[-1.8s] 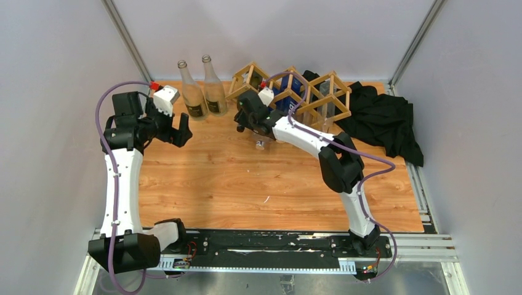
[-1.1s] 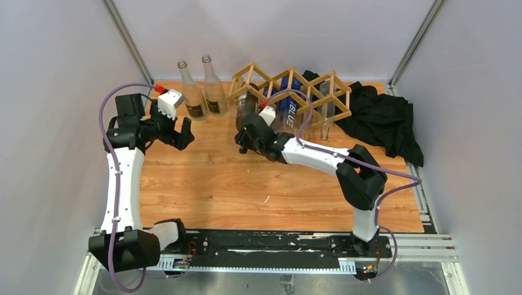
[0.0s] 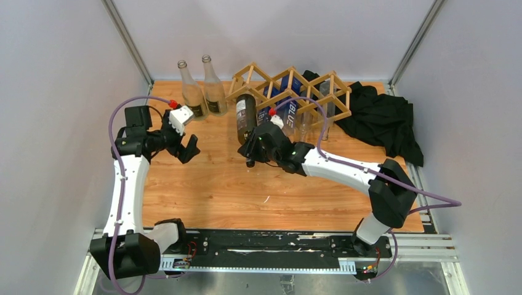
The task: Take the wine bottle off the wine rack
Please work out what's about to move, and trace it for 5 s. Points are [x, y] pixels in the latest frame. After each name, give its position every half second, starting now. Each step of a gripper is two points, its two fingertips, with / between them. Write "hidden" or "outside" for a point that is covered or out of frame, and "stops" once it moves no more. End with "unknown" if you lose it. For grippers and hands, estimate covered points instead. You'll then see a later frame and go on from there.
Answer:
dark green wine bottle: [247, 127] [239, 141] [224, 151] [217, 159] [216, 157] [215, 138] [213, 118] [210, 110] [209, 109] [217, 115] [218, 123]
robot's left gripper: [184, 133]/[200, 150] [200, 138]/[207, 164] [211, 140]/[210, 166] [215, 143]/[212, 167] [213, 146]/[214, 168] [213, 138]/[226, 156] [222, 115]/[235, 126] [225, 114]/[236, 124] [223, 114]/[234, 124] [210, 93]/[225, 104] [213, 85]/[217, 87]
robot's right gripper: [239, 150]/[246, 152] [241, 168]/[248, 168] [235, 180]/[241, 178] [228, 188]/[233, 185] [224, 180]/[238, 170] [251, 153]/[268, 139] [237, 158]/[252, 142] [215, 157]/[230, 141] [207, 151]/[221, 137] [218, 157]/[233, 142] [222, 164]/[237, 149]

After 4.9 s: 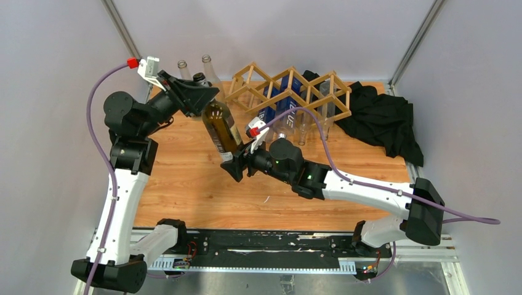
dark green wine bottle: [219, 123] [213, 124] [200, 110] [203, 105] [209, 110] [203, 109] stops
square blue bottle: [287, 107] [287, 107] [287, 107] [287, 107] [287, 107] [287, 107] [287, 107] [286, 107] [286, 107] [286, 112] [285, 128]
robot's left gripper: [212, 84]/[218, 87] [208, 86]/[214, 88] [197, 73]/[204, 76] [202, 73]/[208, 76] [207, 81]/[213, 84] [200, 82]/[206, 85] [191, 76]/[206, 82] [174, 71]/[196, 79] [156, 82]/[181, 90] [163, 105]/[186, 113] [170, 111]/[191, 123]
robot's right gripper: [222, 164]/[237, 149] [224, 163]/[242, 147] [254, 177]/[276, 166] [267, 155]/[292, 145] [281, 119]/[307, 116] [280, 119]/[305, 120] [280, 118]/[304, 121] [279, 120]/[302, 125] [274, 119]/[293, 125] [275, 126]/[289, 131] [274, 146]/[289, 150]

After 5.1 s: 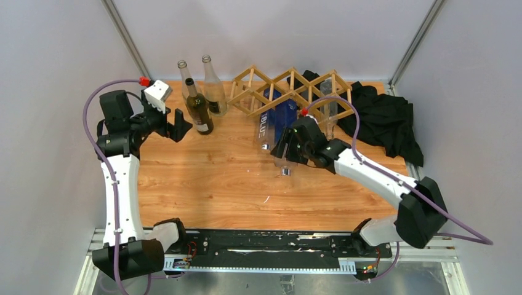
square blue bottle: [285, 133] [279, 149] [273, 153] [259, 159] [245, 164] [237, 170] [237, 166] [240, 153] [241, 146] [242, 150] [245, 148]
robot's left gripper: [171, 110]/[192, 124] [200, 121]/[214, 146] [224, 139]/[227, 168] [230, 142]/[230, 169] [229, 151]/[227, 178] [233, 151]/[229, 177] [231, 155]/[231, 174] [235, 151]/[242, 169] [248, 152]/[253, 169] [250, 160]/[253, 176] [212, 122]/[227, 138]
robot's right gripper: [273, 152]/[288, 156] [274, 171]/[289, 173] [269, 173]/[284, 173] [243, 182]/[257, 179] [243, 188]/[257, 182] [241, 191]/[253, 184] [235, 183]/[251, 172] [273, 153]/[287, 141] [261, 146]/[270, 129] [237, 141]/[241, 125] [234, 138]/[245, 127]

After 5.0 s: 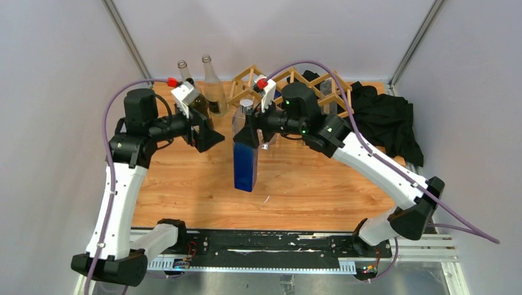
square blue bottle: [245, 148] [231, 125] [224, 111] [218, 107] stops
robot's left gripper: [209, 120]/[225, 136] [165, 114]/[189, 118] [155, 115]/[182, 117] [160, 118]/[185, 121] [161, 118]/[186, 122] [162, 120]/[187, 124] [164, 119]/[188, 123] [168, 119]/[191, 123] stops
robot's right gripper: [234, 138]/[245, 126] [220, 116]/[233, 106] [213, 103]/[226, 94] [207, 98]/[221, 90] [205, 97]/[221, 88] [200, 88]/[220, 77] [263, 93]/[288, 88] [325, 119]/[347, 125] [321, 118]/[339, 126] [321, 118]/[332, 124] [321, 126]/[333, 132]

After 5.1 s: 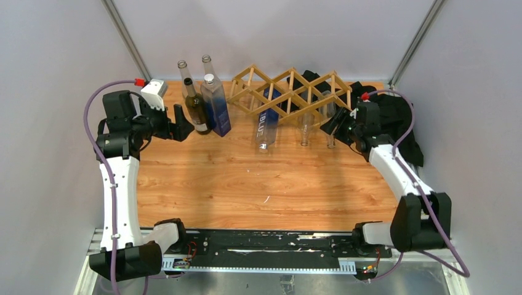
clear glass bottle: [329, 117] [329, 133] [320, 142] [298, 148] [244, 158] [223, 171] [219, 170] [221, 165] [228, 156] [229, 161] [240, 151]
robot's left gripper: [171, 120]/[194, 126] [177, 120]/[198, 127] [184, 120]/[204, 131] [202, 124]/[216, 147] [213, 145]/[218, 174] [214, 152]/[215, 180] [214, 162]/[214, 180] [219, 159]/[224, 176] [230, 155]/[235, 170] [232, 159]/[236, 174] [196, 127]/[213, 139]
robot's right gripper: [322, 128]/[333, 134] [322, 141]/[333, 148] [322, 152]/[331, 159] [297, 160]/[307, 164] [248, 170]/[259, 169] [224, 180]/[234, 177] [220, 180]/[231, 176] [242, 161]/[255, 150] [235, 155]/[247, 141] [228, 155]/[234, 144] [235, 146]/[247, 135]

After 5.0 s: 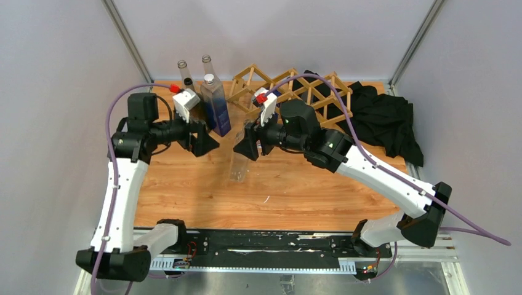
clear glass bottle: [241, 152] [225, 140] [212, 135] [207, 128] [204, 124] stops
robot's left gripper: [204, 129]/[219, 143] [148, 132]/[171, 130] [144, 135]/[169, 134] [147, 134]/[172, 136] [153, 136]/[176, 138] [155, 136]/[178, 138] [156, 136]/[179, 138] stops
robot's right gripper: [235, 148]/[246, 136] [211, 136]/[224, 125] [197, 135]/[209, 125] [193, 129]/[205, 119] [190, 123]/[203, 114] [190, 123]/[203, 113] [187, 117]/[204, 105] [195, 115]/[214, 101] [248, 121]/[271, 118] [260, 128]/[280, 132] [256, 126]/[273, 132]

